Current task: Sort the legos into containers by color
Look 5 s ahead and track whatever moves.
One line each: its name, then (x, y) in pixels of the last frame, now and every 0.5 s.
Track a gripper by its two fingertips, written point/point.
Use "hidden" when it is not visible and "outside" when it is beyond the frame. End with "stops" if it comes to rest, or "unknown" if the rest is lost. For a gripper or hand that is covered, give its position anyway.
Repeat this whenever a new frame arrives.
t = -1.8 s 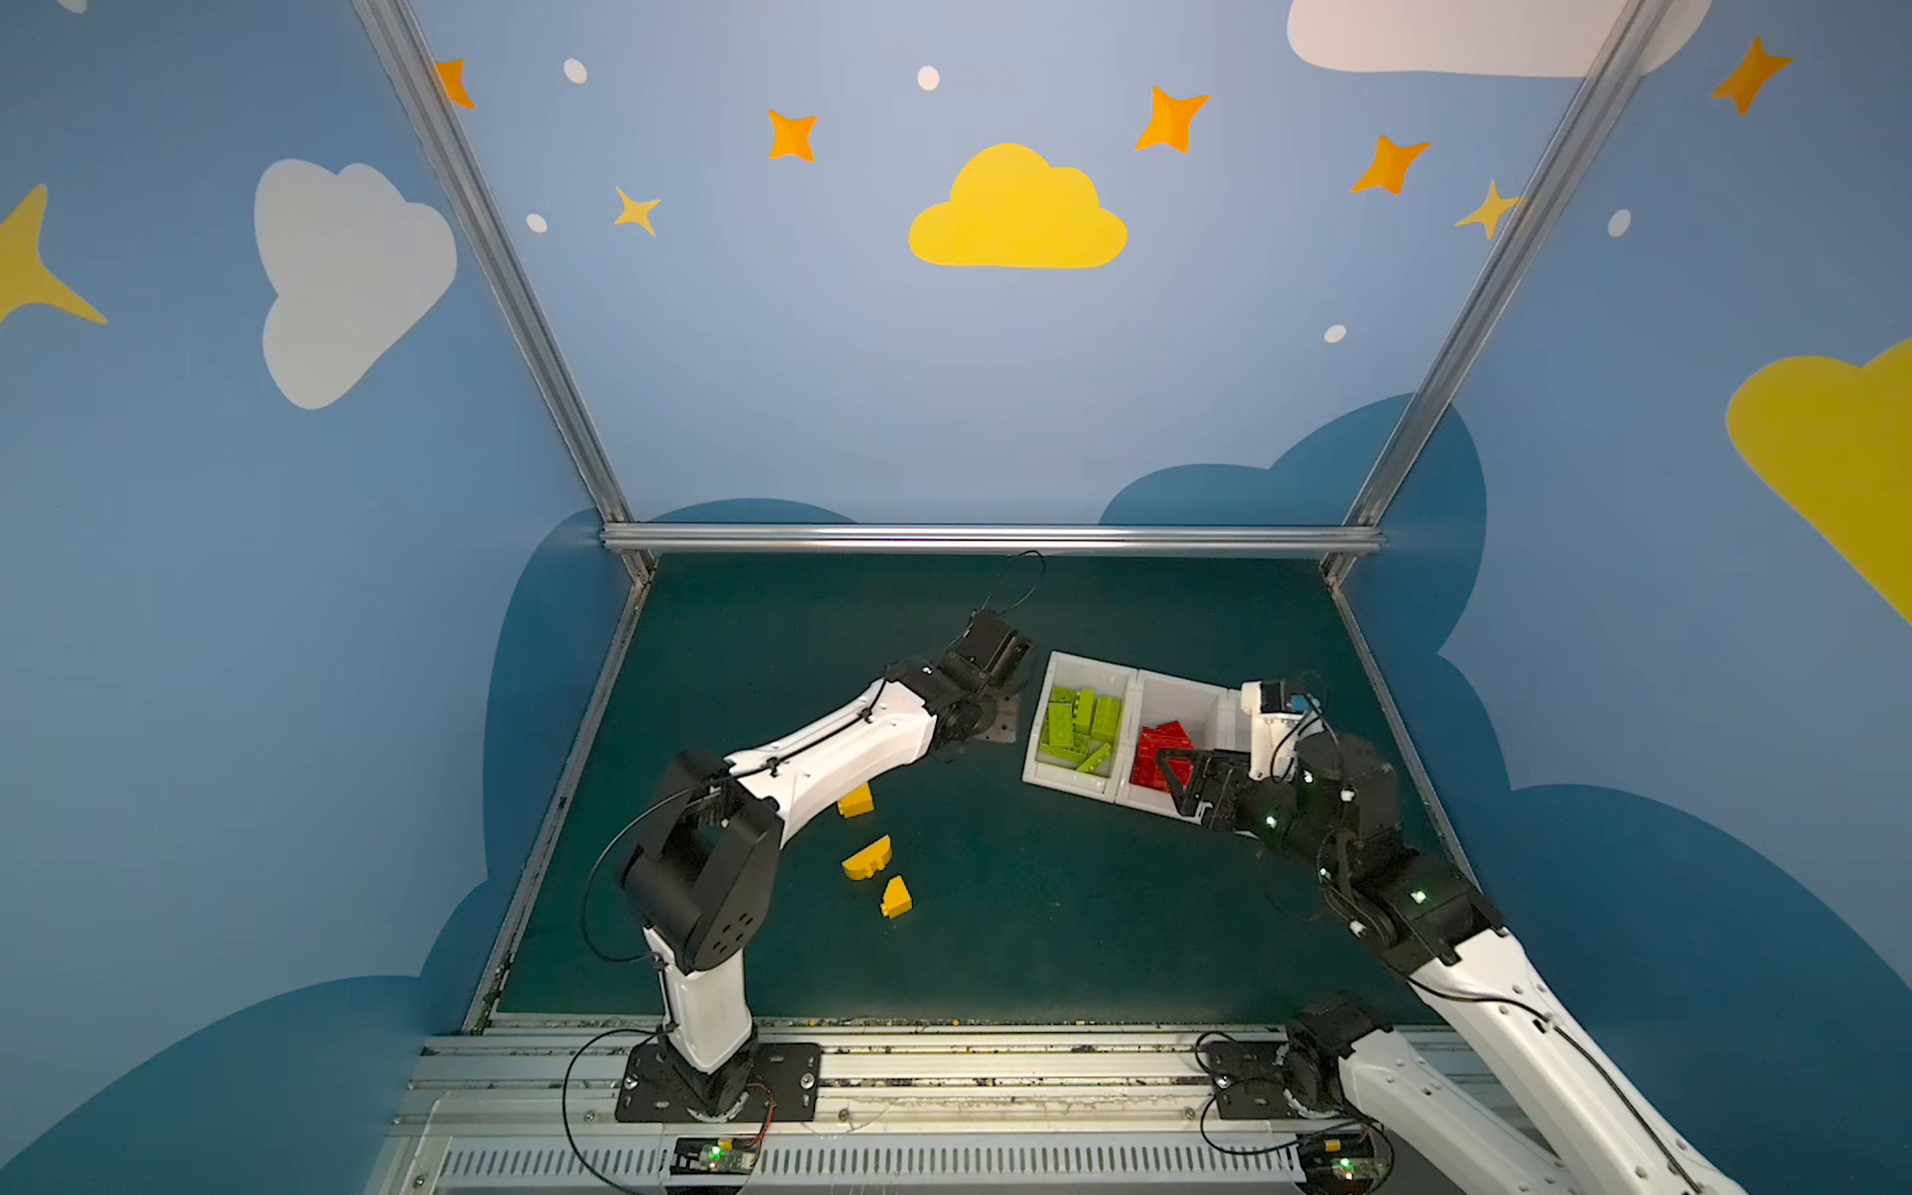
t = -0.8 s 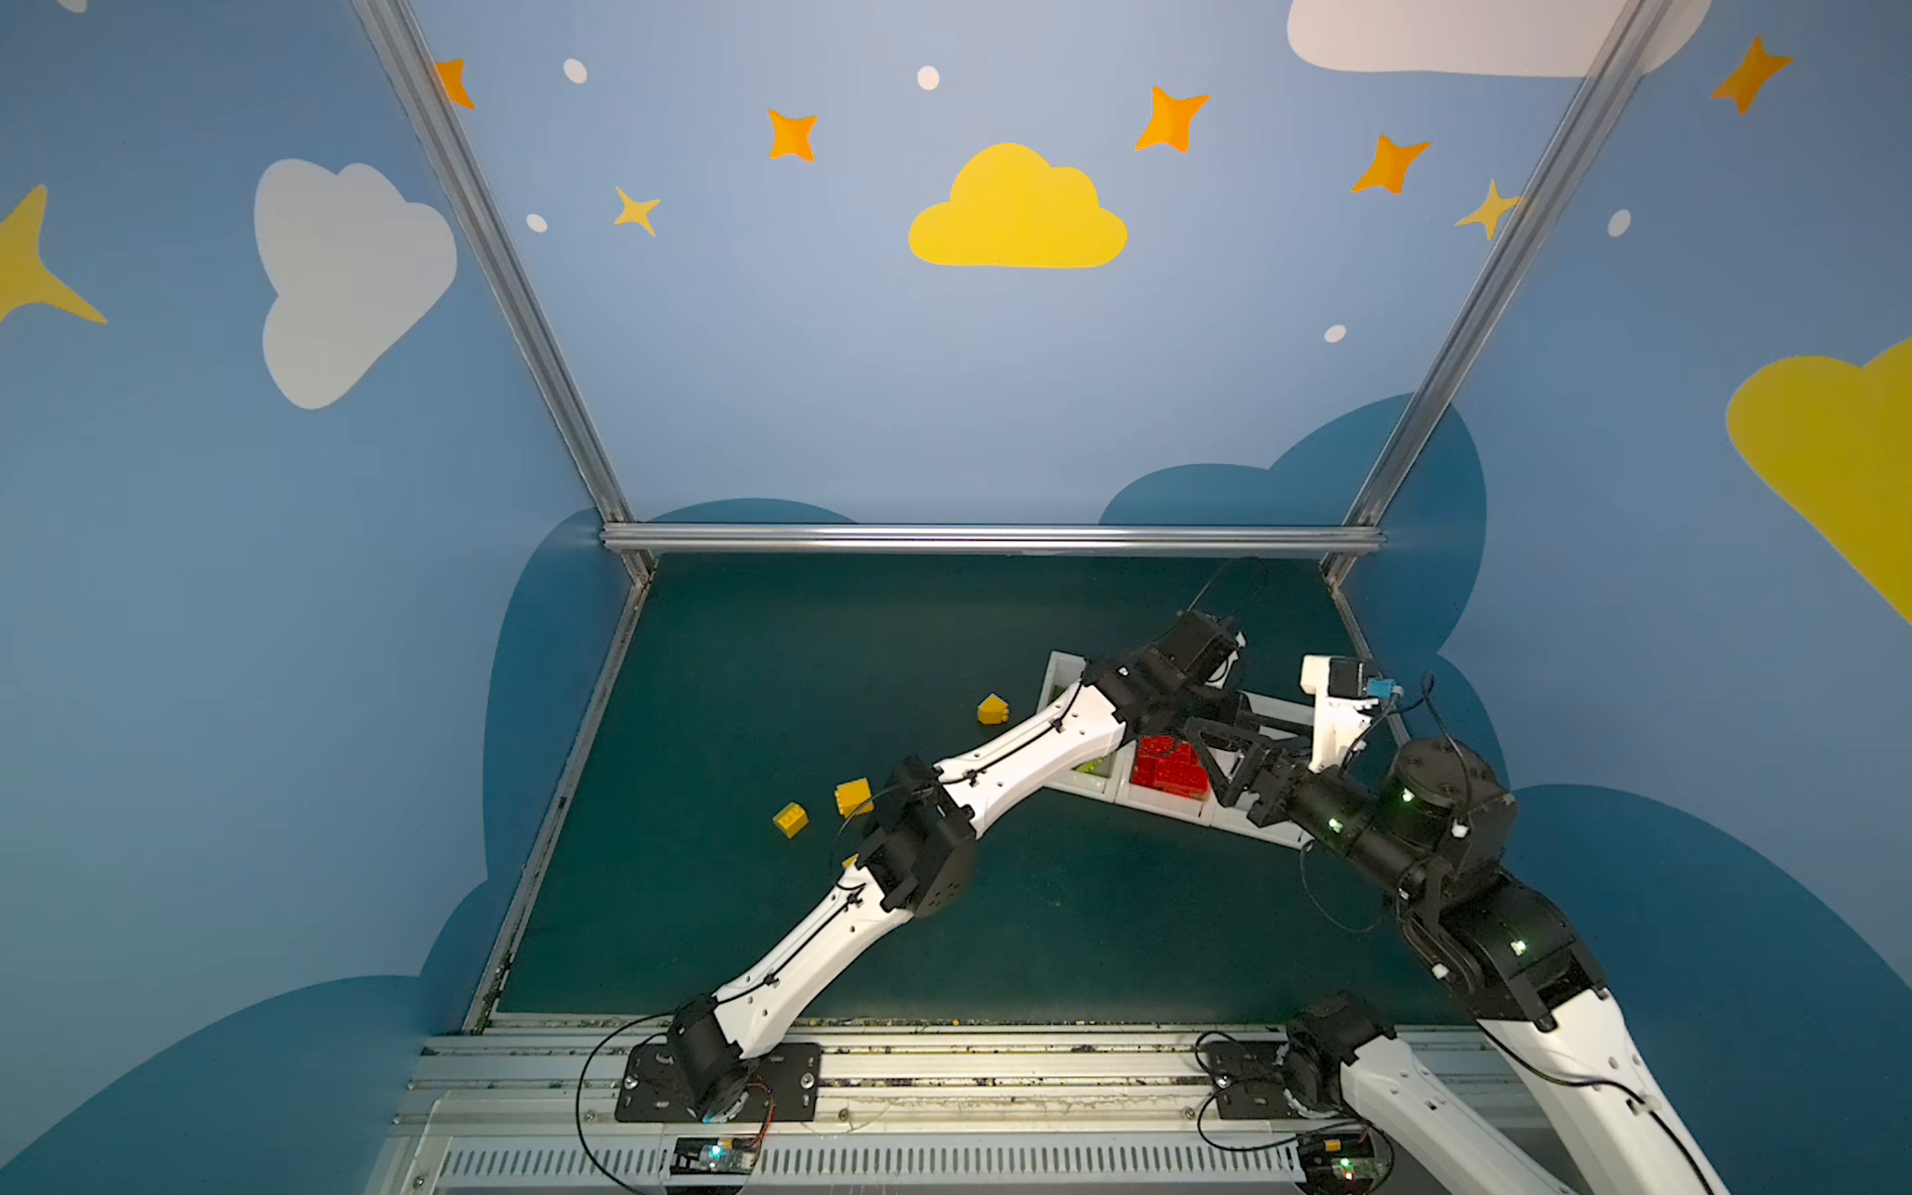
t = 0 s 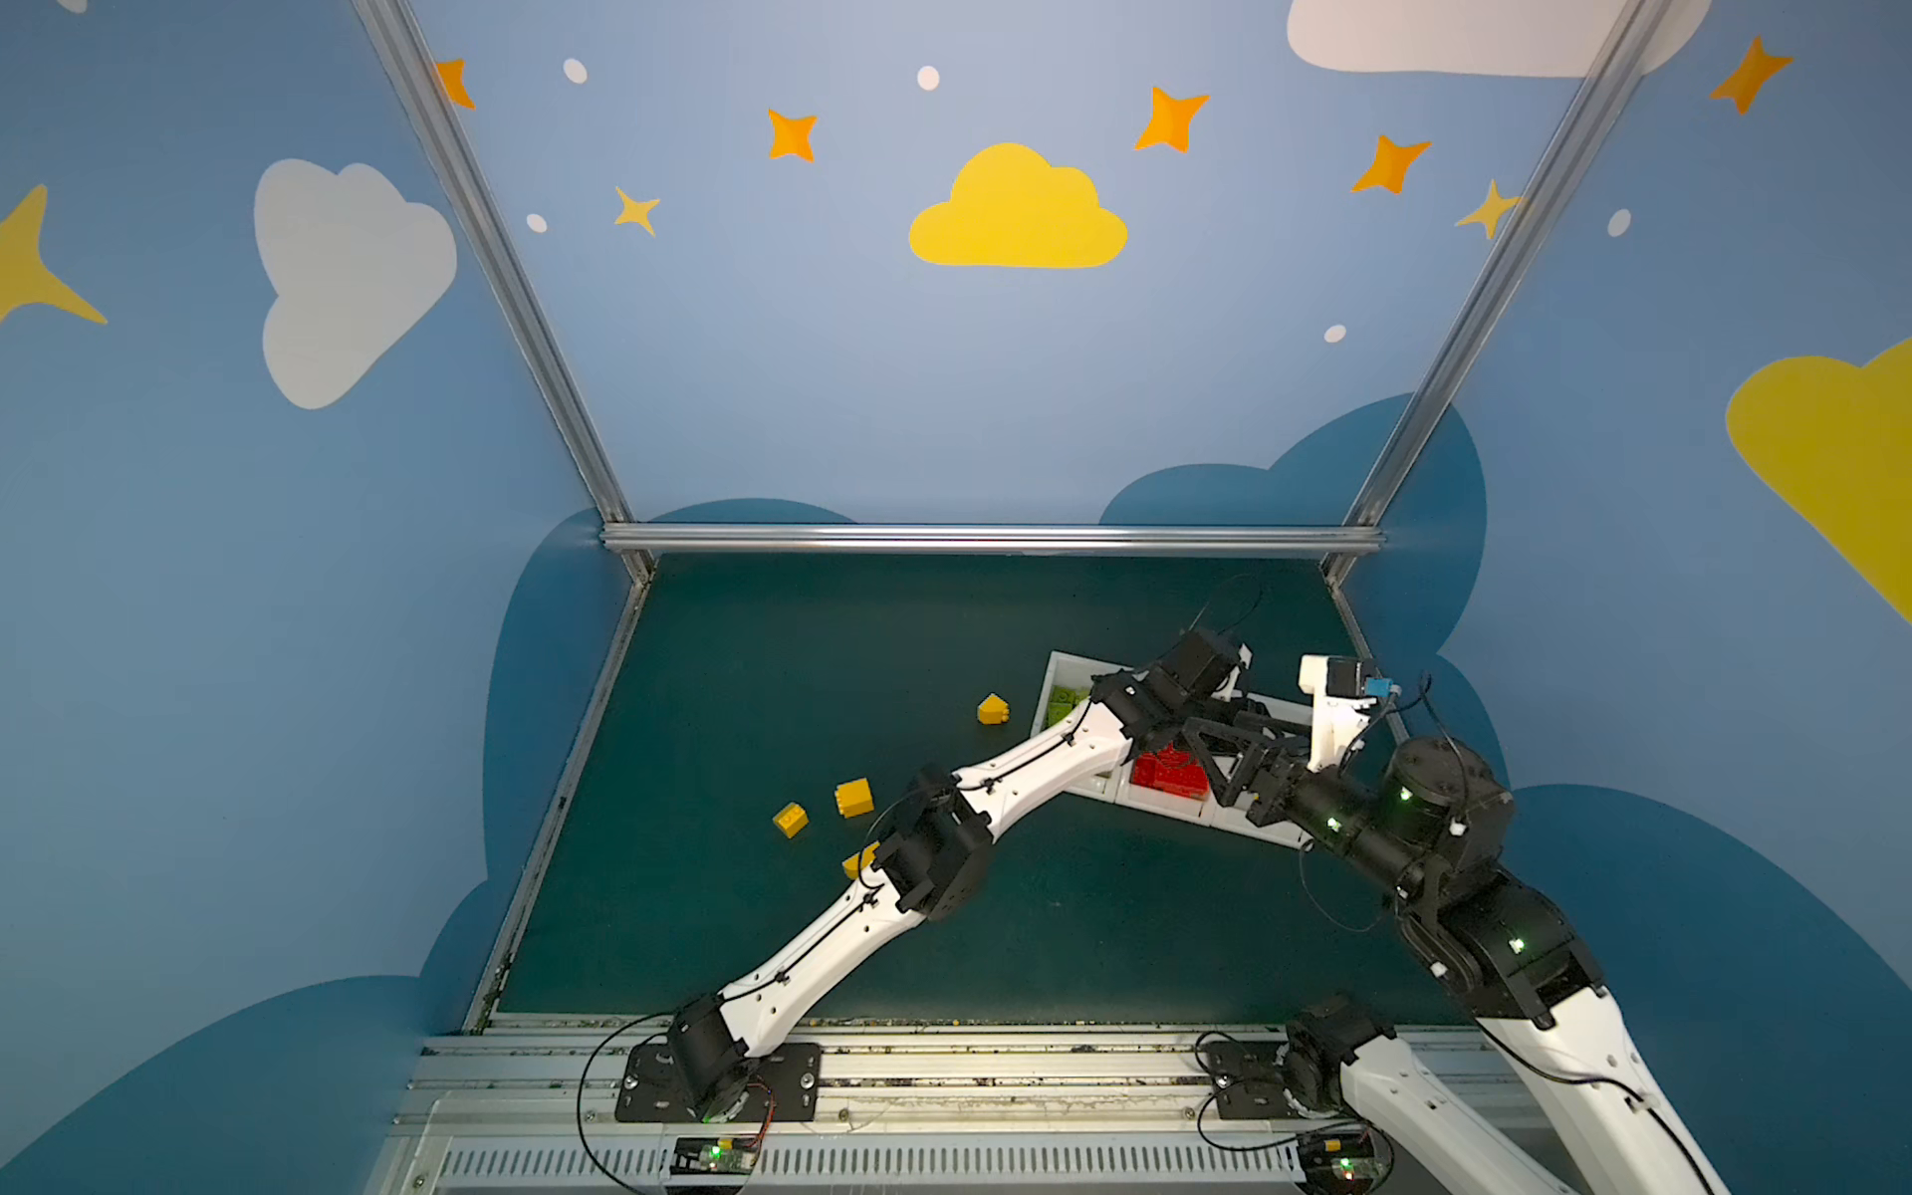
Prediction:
left gripper: (1267, 723)/(1249, 756) (1195, 705)/(1183, 747) (968, 699)/(962, 747) (799, 739)/(822, 800) (758, 751)/(794, 814) (747, 753)/(783, 819) (759, 752)/(792, 817) (826, 751)/(845, 809) (923, 756)/(932, 807) stops
right gripper: (1192, 726)/(1222, 801) (1174, 726)/(1201, 795) (1049, 777)/(1081, 828) (946, 861)/(971, 907) (876, 897)/(906, 939) (871, 910)/(899, 949) (887, 900)/(910, 934) (966, 827)/(983, 864) (1120, 732)/(1132, 777) (1167, 728)/(1185, 771) (1215, 725)/(1238, 765)

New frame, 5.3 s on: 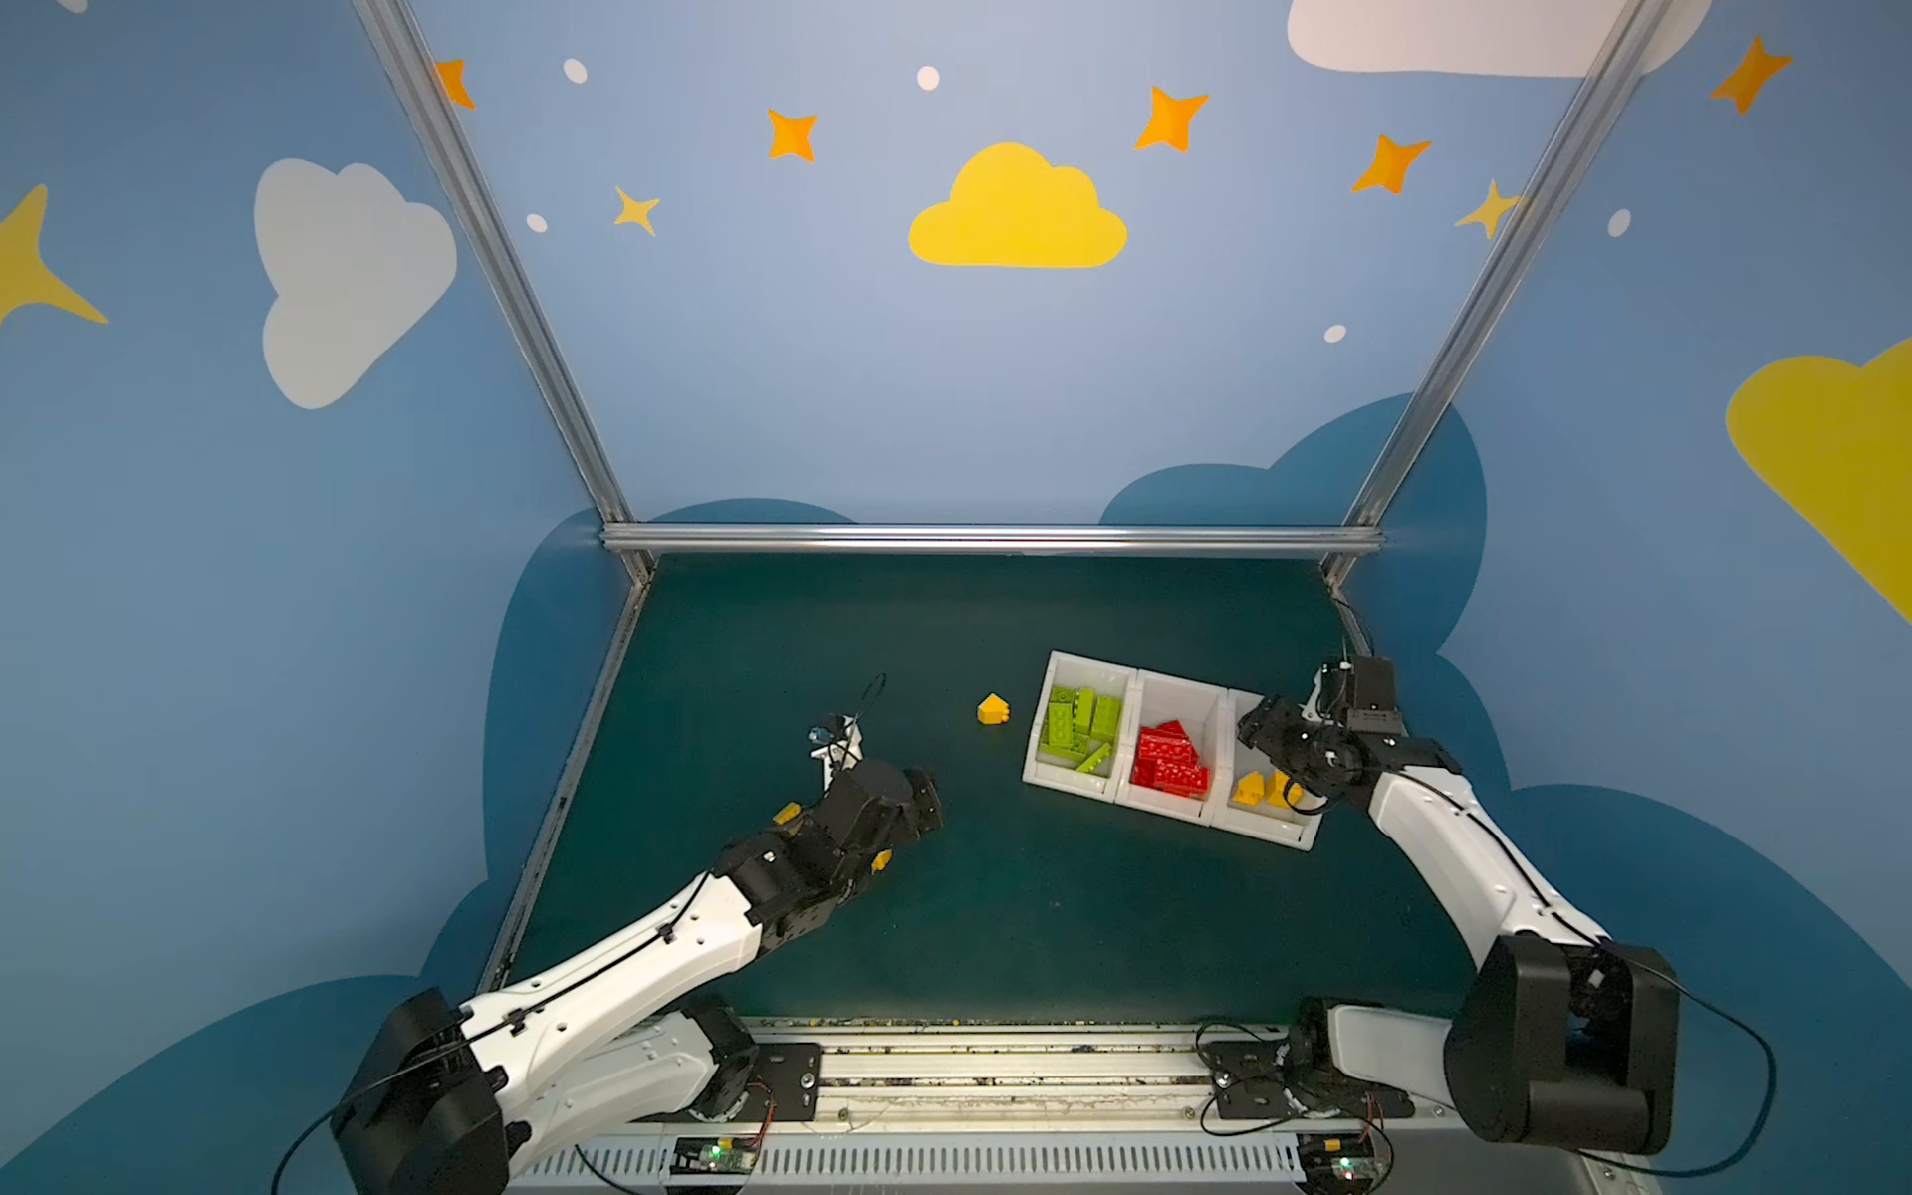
long yellow curved lego: (866, 860) (866, 860) hidden hidden hidden hidden hidden hidden hidden hidden (1273, 768)
left gripper: (929, 774)/(935, 825) (915, 827)/(905, 866) (926, 853)/(896, 883) (932, 866)/(900, 891) (931, 874)/(914, 889) (979, 838)/(964, 853) (1092, 782)/(1080, 798) (1191, 733)/(1181, 753) (1251, 718)/(1242, 739) (1257, 711)/(1246, 746) (1191, 712)/(1184, 757)
right gripper: (1240, 723)/(1267, 762) (1188, 716)/(1206, 761) (1164, 719)/(1181, 765) (1156, 717)/(1175, 765) (1150, 717)/(1172, 764) (1151, 712)/(1176, 761) (1157, 693)/(1189, 755) (1186, 689)/(1215, 749) (1200, 687)/(1225, 747) (1203, 687)/(1227, 749) (1186, 674)/(1214, 736)

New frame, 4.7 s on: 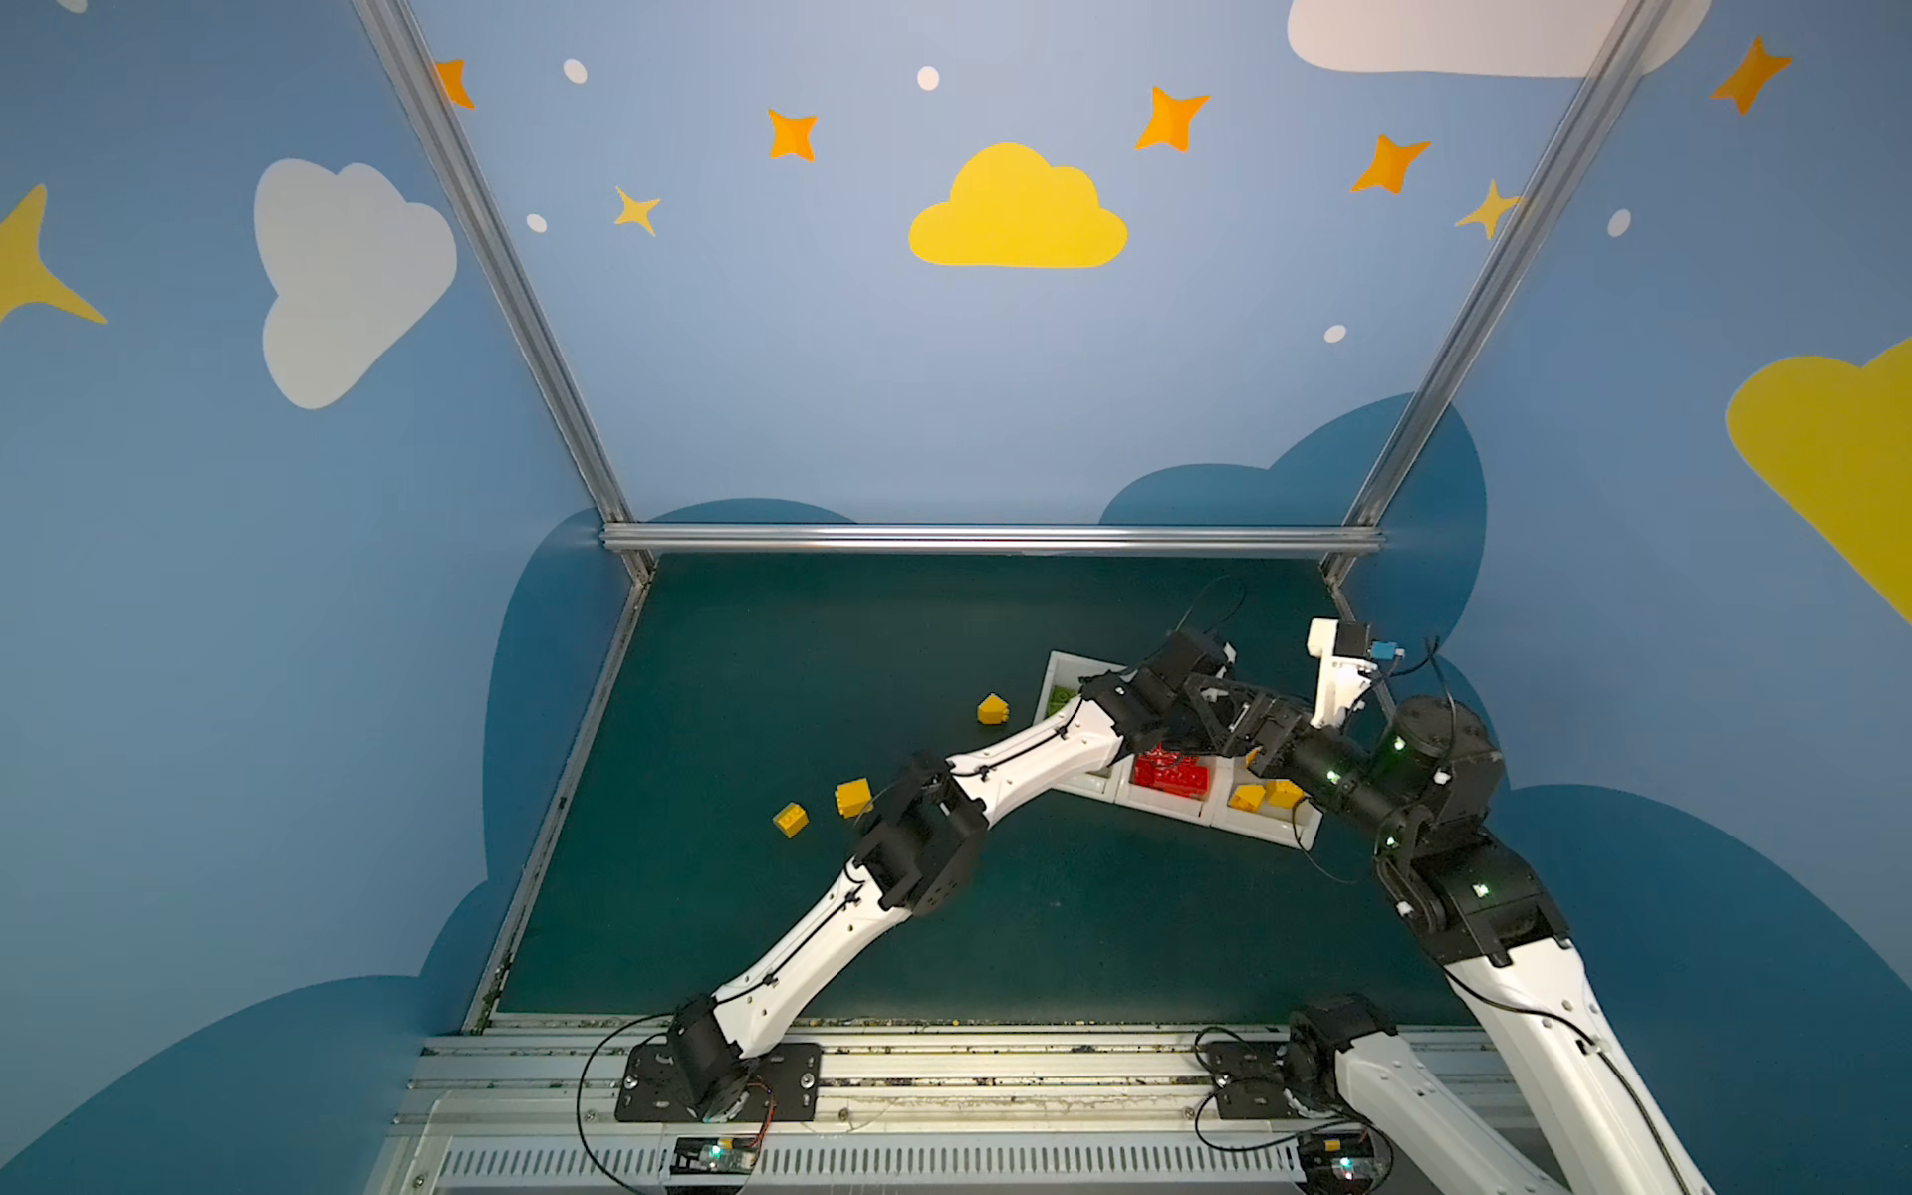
left gripper: (1252, 705)/(1240, 750) (1139, 721)/(1134, 767) (993, 758)/(994, 809) (911, 797)/(918, 850) (854, 831)/(866, 884) (842, 838)/(856, 889) (840, 839)/(854, 890) (842, 838)/(856, 889) (877, 816)/(886, 872) (951, 792)/(955, 846) (1024, 771)/(1022, 824)
right gripper: (1204, 687)/(1228, 750) (1163, 664)/(1193, 724) (1081, 650)/(1106, 696) (1002, 674)/(1022, 709) (965, 696)/(986, 726) (965, 694)/(988, 723) (965, 697)/(988, 725) (969, 702)/(986, 723) (979, 694)/(994, 718) (1063, 714)/(1078, 743) (1202, 733)/(1215, 762)

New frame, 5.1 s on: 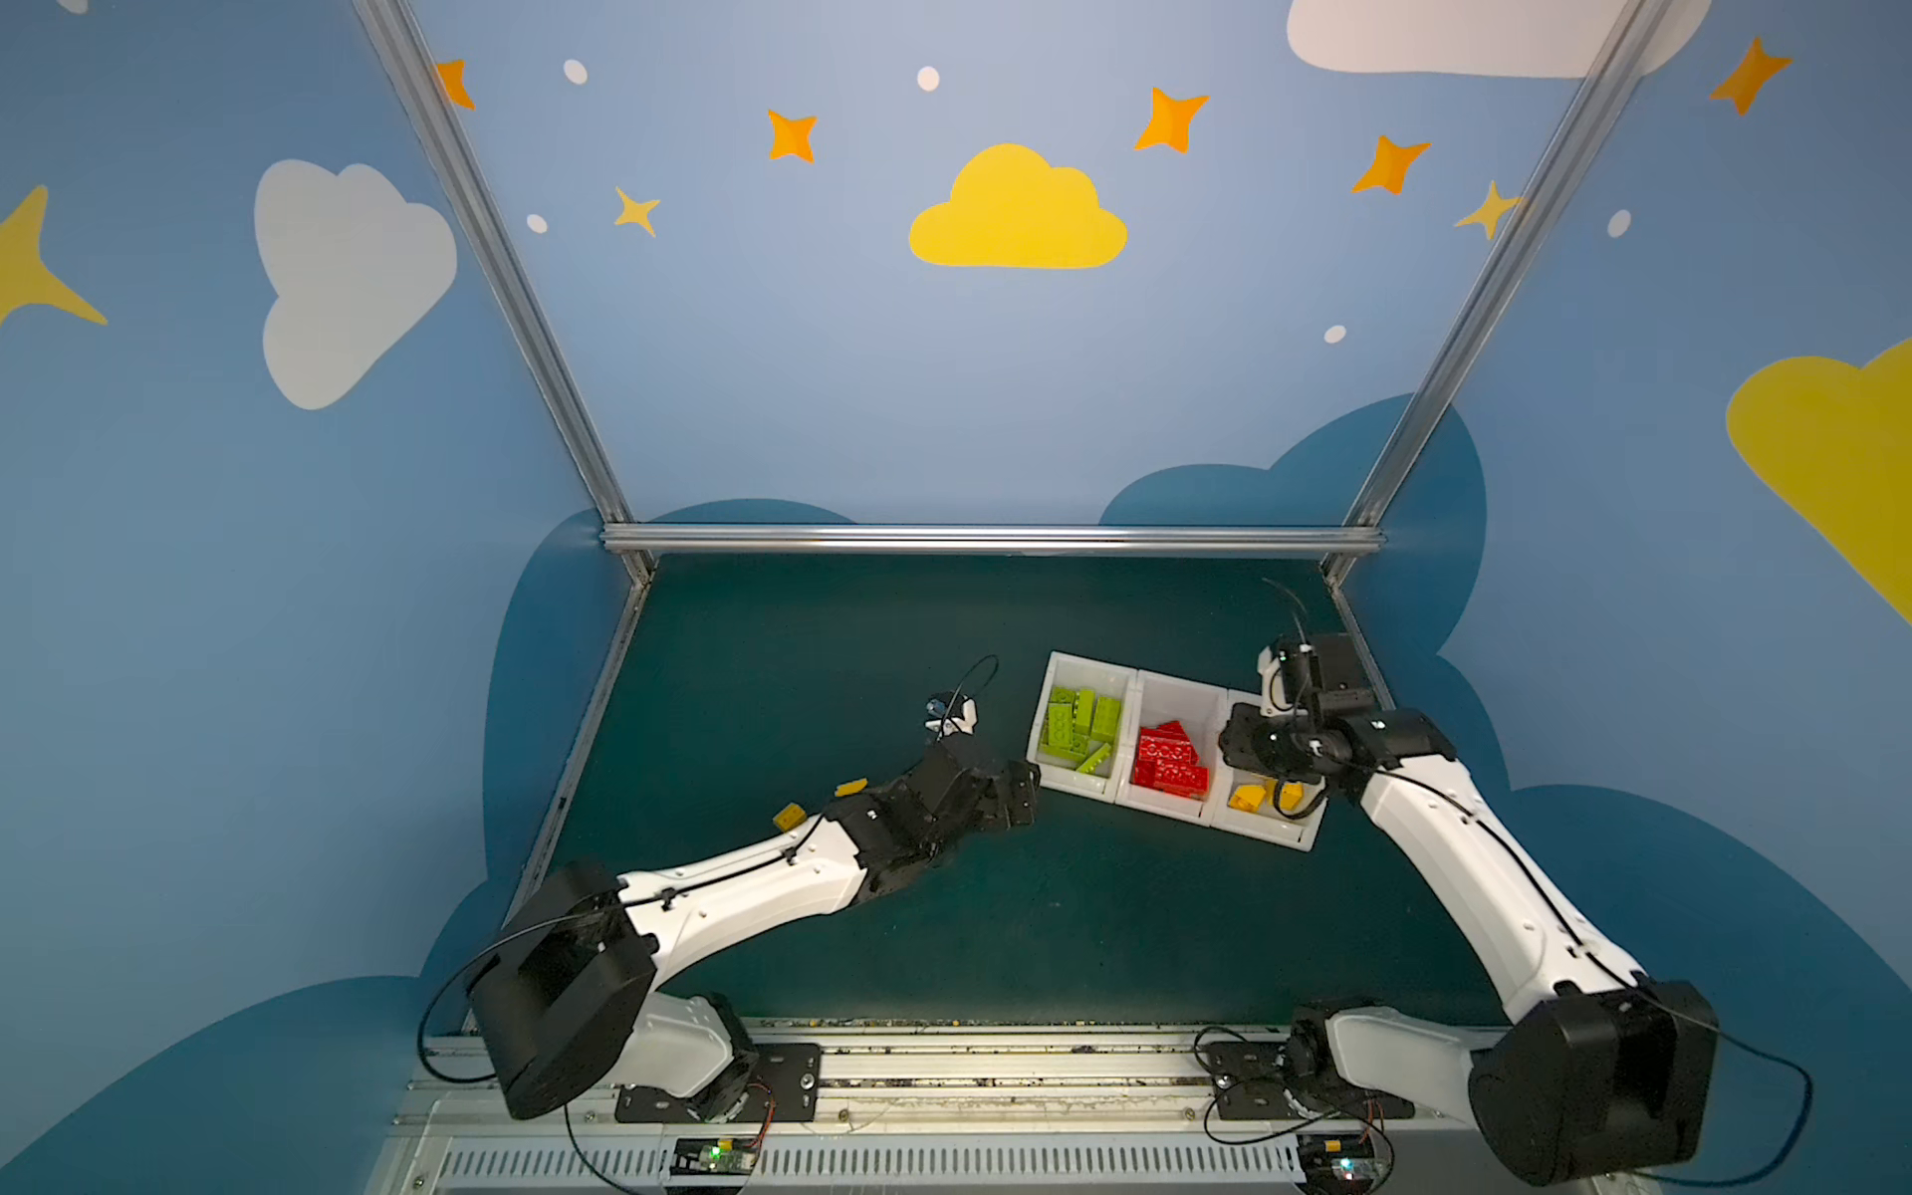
yellow square lego: (854, 798) (854, 798) hidden hidden hidden hidden hidden hidden hidden (1276, 750) (1276, 750)
left gripper: (1034, 768)/(1031, 822) (1045, 771)/(1042, 824) (994, 775)/(993, 825) (900, 799)/(897, 844) (899, 815)/(876, 845) (906, 806)/(887, 825) (997, 774)/(984, 790) (1190, 727)/(1181, 745) (1265, 712)/(1256, 733) (1231, 691)/(1222, 738) (974, 760)/(984, 822)
right gripper: (1222, 735)/(1234, 765) (1261, 732)/(1279, 768) (1201, 719)/(1225, 761) (1083, 728)/(1107, 773) (1064, 729)/(1088, 774) (1068, 724)/(1092, 771) (1106, 700)/(1126, 758) (1184, 665)/(1185, 742) (1172, 675)/(1175, 752) (1188, 664)/(1194, 744) (1027, 658)/(1053, 708)

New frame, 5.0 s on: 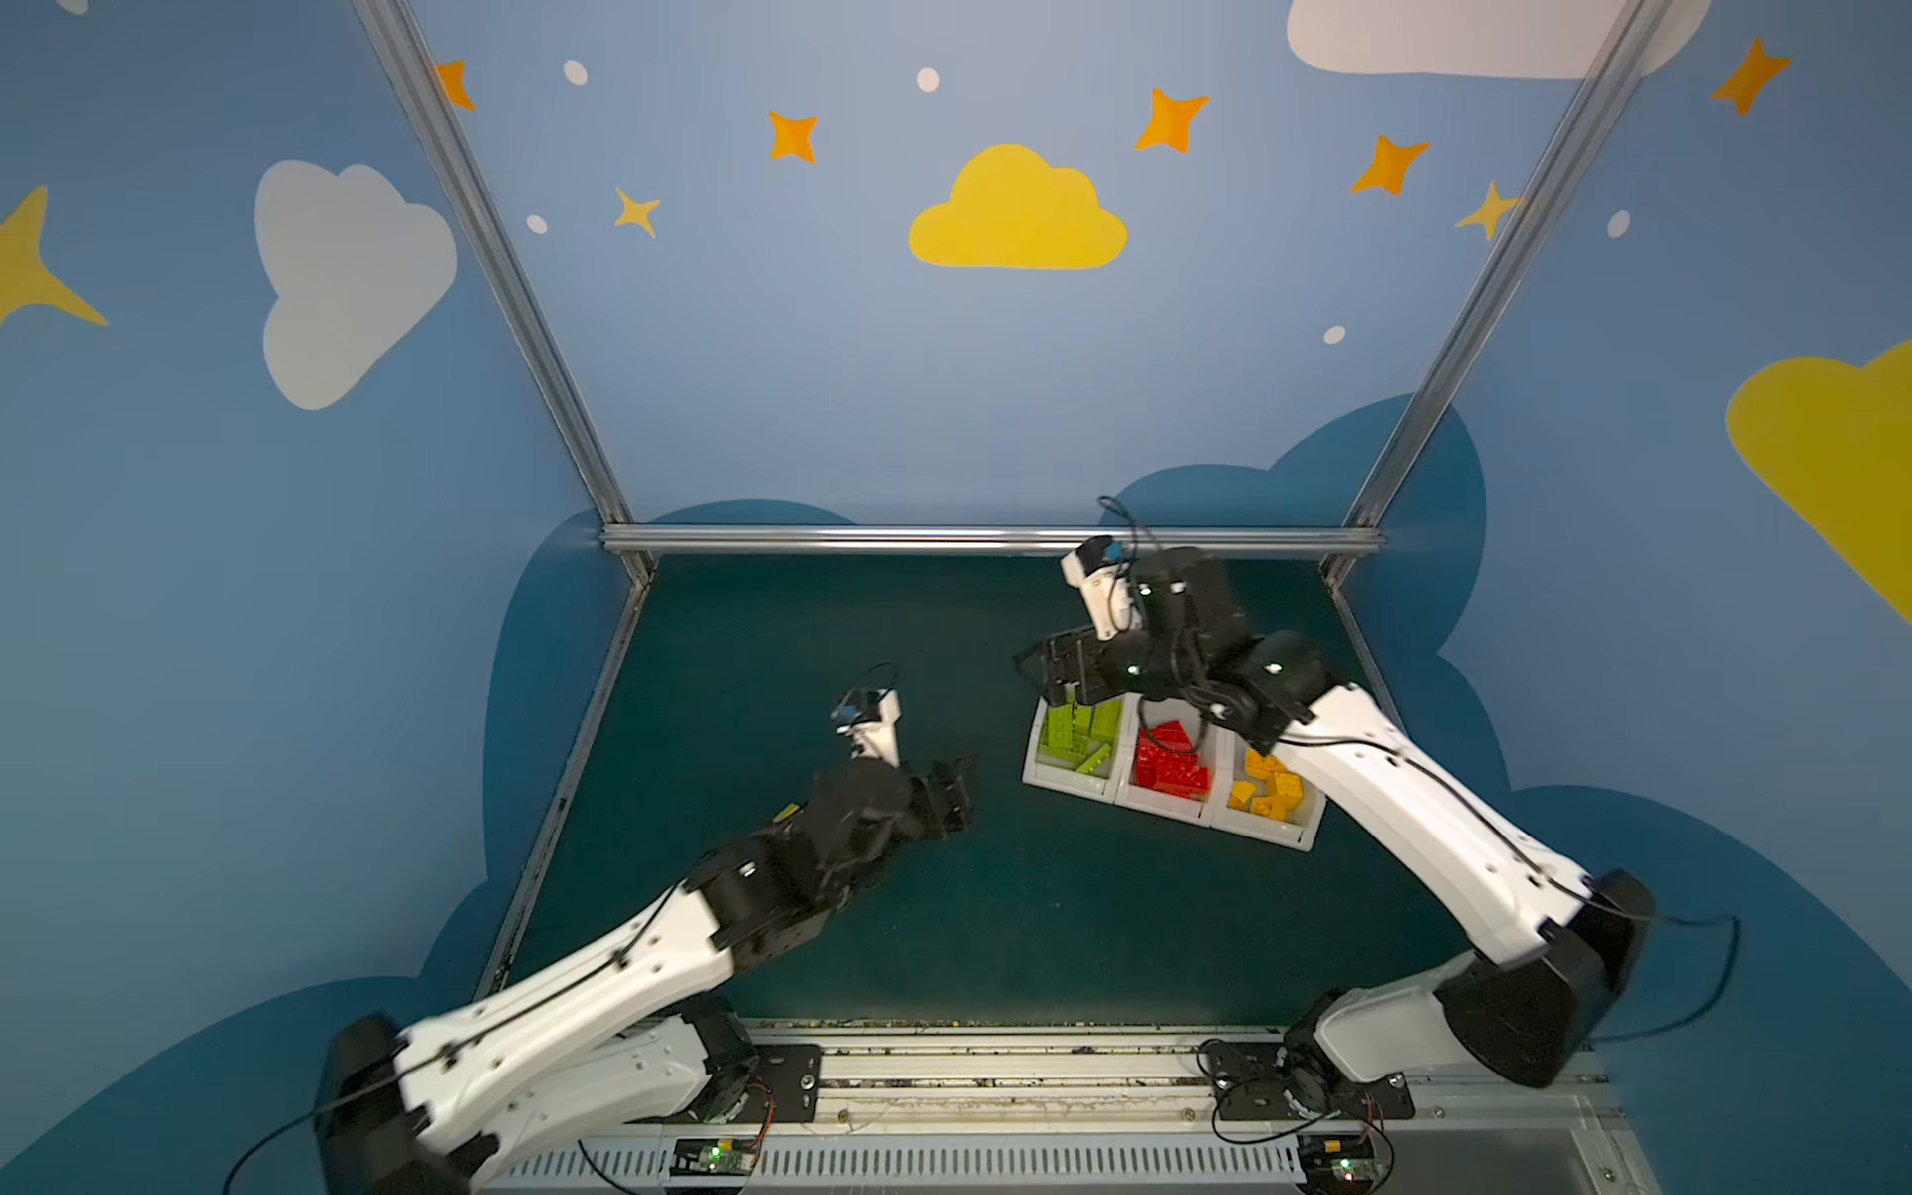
small yellow lego: (789, 819) (789, 819) hidden hidden hidden (1019, 678) hidden (1252, 759) hidden hidden hidden
left gripper: (956, 765)/(968, 828) (681, 820)/(742, 805) (685, 820)/(746, 814) (761, 795)/(802, 819) (838, 770)/(858, 824) (908, 750)/(911, 823) (933, 747)/(937, 801) (872, 729)/(878, 781) (800, 739)/(806, 784) stops
right gripper: (1016, 657)/(1043, 705) (836, 746)/(863, 781) (792, 806)/(818, 836) (869, 757)/(891, 788) (945, 708)/(964, 740) (1059, 678)/(1073, 710) (1264, 715)/(1277, 747) (1248, 724)/(1264, 767) (1232, 736)/(1229, 785) (1220, 729)/(1217, 779) (1209, 722)/(1206, 773)

